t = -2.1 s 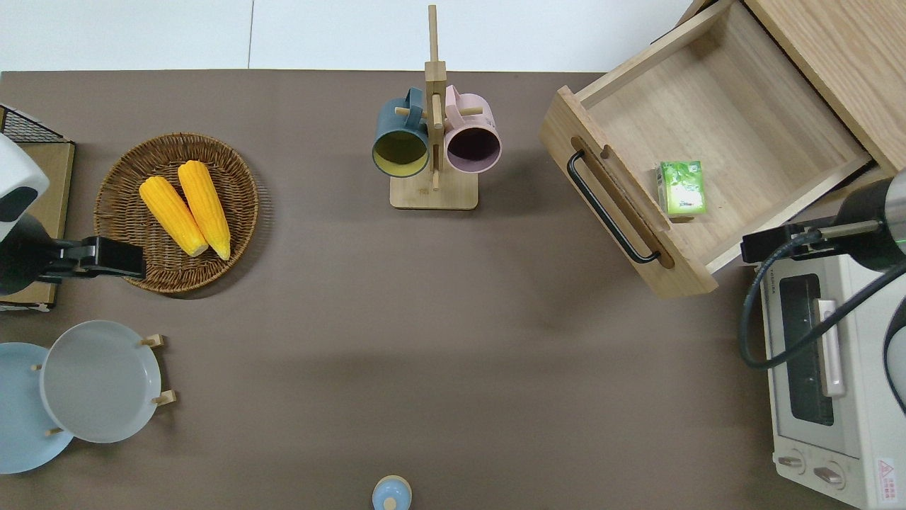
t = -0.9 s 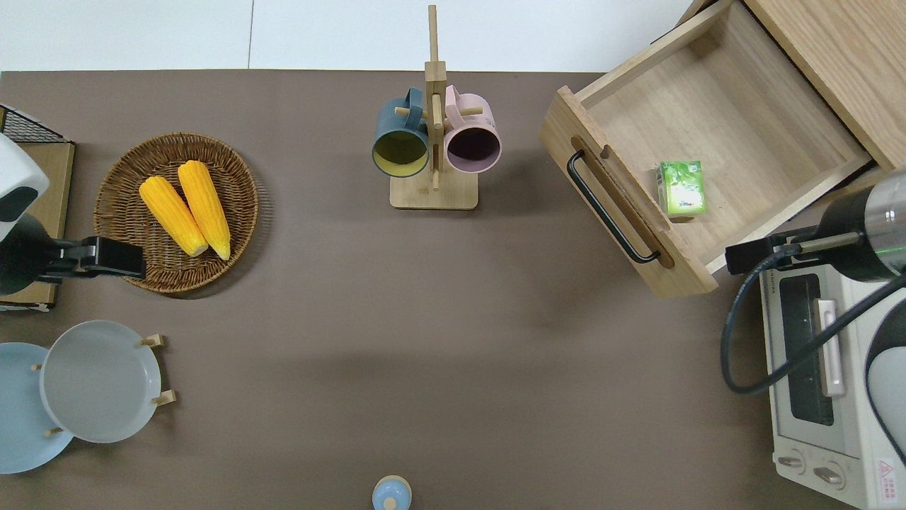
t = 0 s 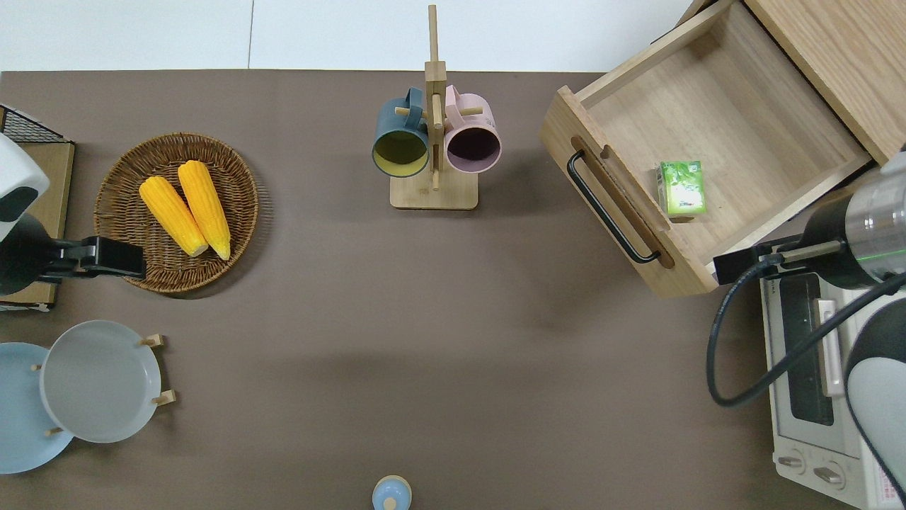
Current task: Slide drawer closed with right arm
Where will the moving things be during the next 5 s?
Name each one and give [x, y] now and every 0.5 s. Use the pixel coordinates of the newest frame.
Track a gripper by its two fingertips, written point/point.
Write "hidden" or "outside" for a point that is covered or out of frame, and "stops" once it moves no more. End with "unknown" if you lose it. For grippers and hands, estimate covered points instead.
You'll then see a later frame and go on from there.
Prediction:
robot's right gripper: [805, 257]/[727, 272] [786, 279]/[734, 289] [752, 308]/[749, 308] [705, 336]/[704, 336] [628, 343]/[627, 342] [557, 342]/[556, 341] [551, 331]/[550, 330] [554, 325]/[553, 325] [570, 312]/[570, 311] [576, 305]/[576, 305] [582, 287]/[582, 286]

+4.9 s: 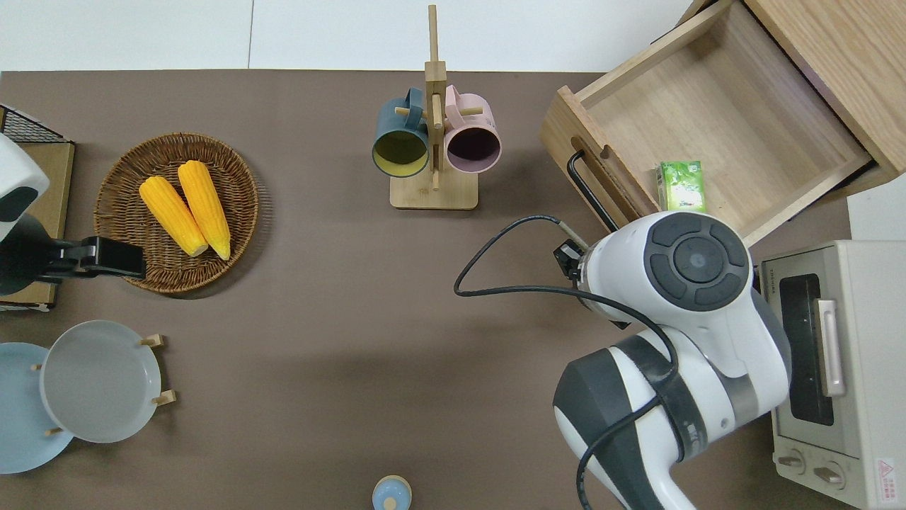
wooden drawer with black handle: [705, 147] [705, 147] [706, 146] [717, 139] [728, 132] [754, 114] [782, 96] [808, 78] [830, 66] [846, 56] [849, 54]
robot's right gripper: [583, 289]/[582, 288] [579, 280]/[579, 279] [589, 262]/[589, 262] [601, 241]/[600, 240] [604, 228]/[604, 227] [629, 208]/[629, 208] [657, 197]/[657, 197] [693, 179]/[693, 179] [724, 166]/[724, 166] [745, 162]/[744, 162] [749, 162]/[748, 162]

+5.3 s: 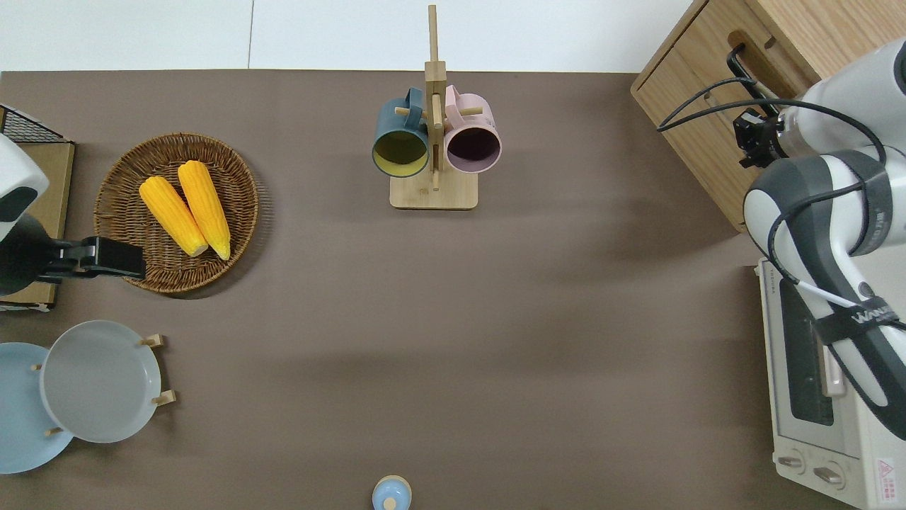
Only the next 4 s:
robot's right gripper: [751, 160]/[750, 160] [753, 160]/[753, 160] [750, 151]/[742, 145] [743, 168]/[685, 153] [745, 196]/[676, 202] [760, 246]/[689, 263] [771, 283]/[701, 302] [784, 291]/[710, 314] [793, 291]/[718, 313]

